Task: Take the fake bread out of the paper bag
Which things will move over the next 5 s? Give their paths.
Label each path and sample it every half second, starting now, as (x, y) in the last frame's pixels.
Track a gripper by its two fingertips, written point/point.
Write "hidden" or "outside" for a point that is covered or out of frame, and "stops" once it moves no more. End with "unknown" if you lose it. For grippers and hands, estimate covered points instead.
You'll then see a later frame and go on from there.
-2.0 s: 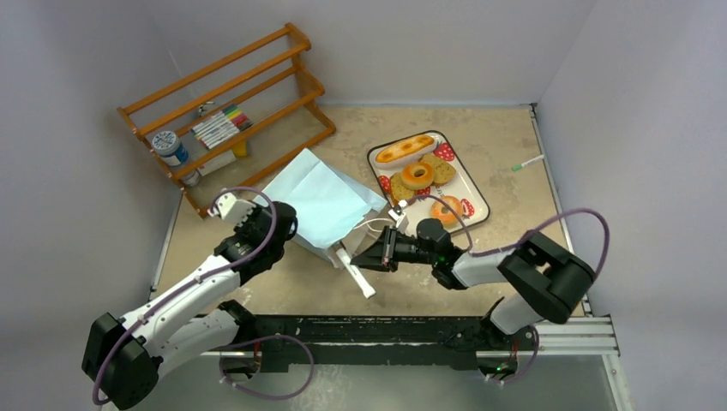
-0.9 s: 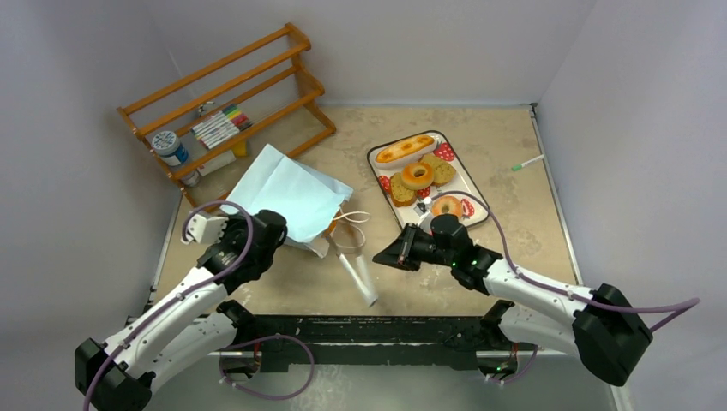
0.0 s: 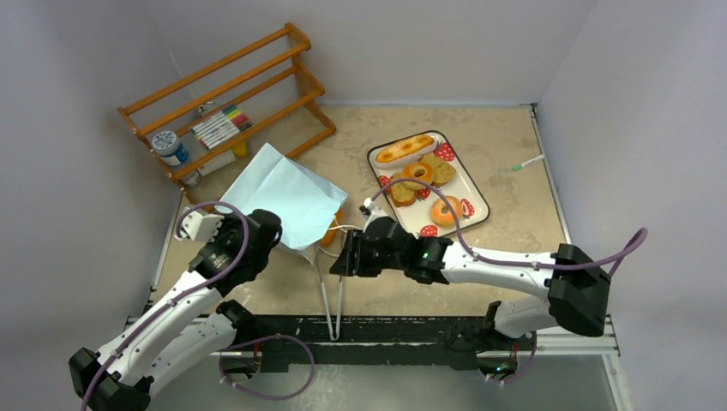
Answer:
metal tongs: (329, 288) (331, 288) (332, 288) (331, 287) (334, 285) (342, 282) (348, 280) (353, 278) (359, 275) (366, 269) (377, 265)
orange oval bread roll: (328, 228) (334, 225) (335, 226) (333, 229) (330, 232) (331, 233) (332, 235) (334, 237) (337, 239) (340, 240) (351, 235)
robot's right gripper: (332, 270)/(344, 270) (321, 304)/(344, 298) (322, 308)/(351, 300) (323, 304)/(344, 297) (327, 299)/(340, 296) (339, 296)/(350, 293) (348, 293)/(359, 290) (354, 292)/(365, 289) (362, 289)/(373, 286) (369, 284)/(380, 281) (377, 274)/(388, 272)

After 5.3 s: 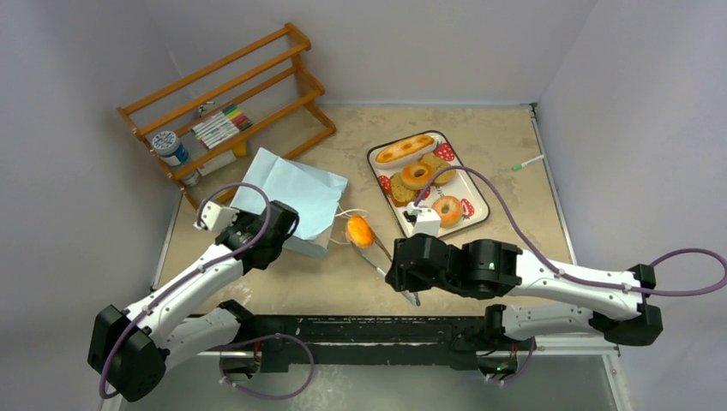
metal tongs: (384, 263) (409, 259) (422, 257) (425, 254) (427, 252) (427, 256) (428, 261) (418, 270) (417, 278) (425, 276) (426, 272)
orange oval bread roll: (359, 232) (387, 224) (408, 222) (419, 221) (425, 214) (427, 210) (429, 211) (416, 215) (412, 221) (424, 219) (428, 215)
pale orange bagel: (446, 210) (446, 210) (446, 210) (447, 210) (450, 209) (453, 208) (455, 209) (454, 209) (454, 208) (458, 202) (460, 196)
robot's left gripper: (245, 216)/(246, 215) (237, 214)/(237, 213) (239, 214)/(239, 213) (242, 214)/(242, 213) (244, 219)/(245, 218) (244, 224)/(244, 223) (244, 227)/(244, 225) (239, 224)/(240, 223) (230, 223)/(230, 222) stops
robot's right gripper: (388, 276)/(400, 274) (411, 271)/(423, 271) (419, 265)/(431, 267) (423, 269)/(434, 272) (422, 261)/(433, 264) (422, 271)/(432, 274) (422, 277)/(436, 282) (420, 284)/(427, 286) (414, 292)/(424, 295) (422, 287)/(431, 290) (420, 281)/(433, 287)

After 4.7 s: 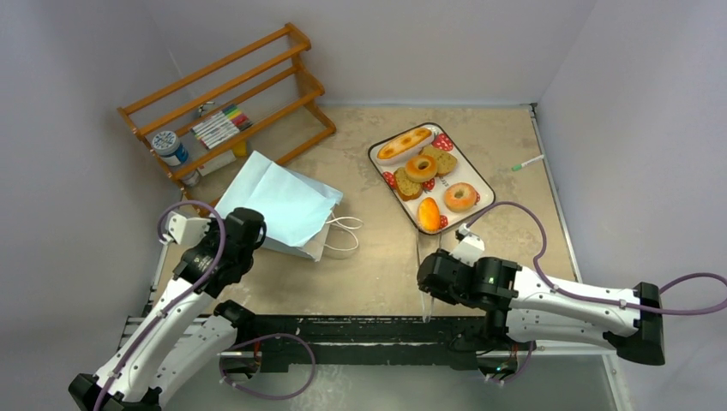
light blue paper bag: (279, 205) (278, 205) (277, 205) (273, 207) (267, 209) (262, 211) (262, 217) (267, 208) (273, 200) (284, 186) (292, 177)
metal tongs: (427, 272) (426, 272) (427, 279) (413, 289) (393, 288) (377, 249) (371, 234) stops
robot's left gripper: (232, 221)/(232, 220) (231, 222)/(231, 220) (230, 221)/(230, 220) (226, 223)/(226, 222) (220, 223)/(220, 221) (215, 225)/(215, 224) (214, 230)/(214, 229) (219, 222)/(218, 221) (226, 215)/(225, 214) (239, 198)/(238, 197) (242, 192)/(242, 191)
robot's right gripper: (421, 282)/(434, 287) (419, 281)/(433, 287) (421, 288)/(434, 294) (413, 306)/(424, 308) (390, 300)/(399, 300) (376, 254)/(386, 253) (364, 231)/(382, 229) (370, 231)/(387, 231) (357, 247)/(371, 248) (342, 247)/(354, 250) (325, 227)/(337, 233)

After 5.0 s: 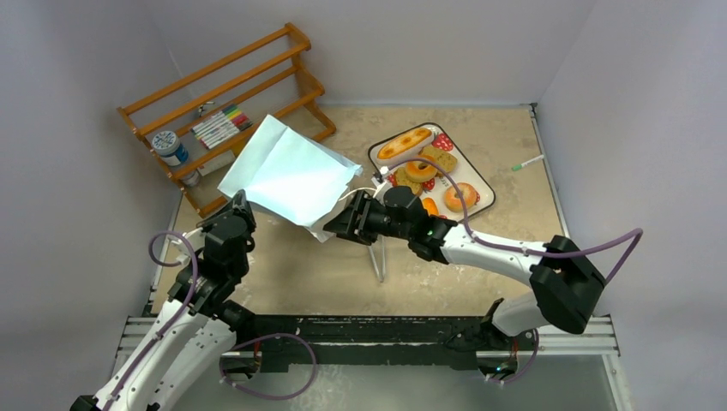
light blue paper bag: (292, 177) (293, 177) (294, 176) (296, 176) (299, 177) (302, 176) (306, 173) (311, 170) (316, 167) (322, 160) (319, 140)
robot's left gripper: (242, 192)/(242, 191) (243, 192)/(242, 190) (244, 191)/(243, 190) (245, 187)/(244, 186) (251, 187)/(250, 186) (253, 183)/(252, 182) (256, 182)/(256, 181) (263, 175)/(262, 174) (269, 168)/(268, 167) (262, 181)/(259, 177) (265, 201)/(256, 185)
robot's right gripper: (325, 227)/(337, 233) (325, 225)/(337, 231) (323, 226)/(334, 233) (319, 233)/(330, 240) (314, 230)/(326, 241) (324, 226)/(337, 237) (322, 231)/(337, 242) (324, 233)/(336, 245) (317, 222)/(324, 231) (327, 214)/(327, 214) (332, 178)/(332, 178)

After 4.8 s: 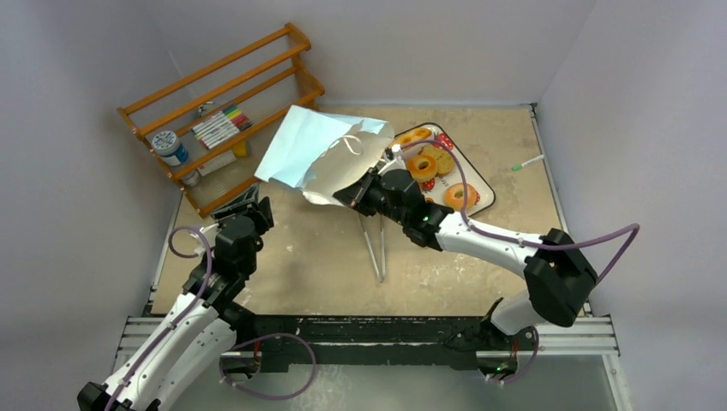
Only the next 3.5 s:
light blue paper bag: (326, 154) (307, 140) (287, 165) (292, 181) (304, 193) (298, 194) stops
robot's left gripper: (265, 197)/(256, 185) (248, 197)/(242, 178) (229, 207)/(234, 185) (224, 207)/(234, 184) (227, 204)/(239, 182) (218, 196)/(231, 173) (210, 184)/(227, 161) (206, 178)/(226, 155)
robot's right gripper: (336, 194)/(336, 194) (323, 164)/(323, 164) (322, 179)/(322, 179) (330, 192)/(331, 191) (318, 196)/(338, 190) (329, 157)/(355, 153) (450, 141)/(485, 152) (483, 167)/(516, 183)

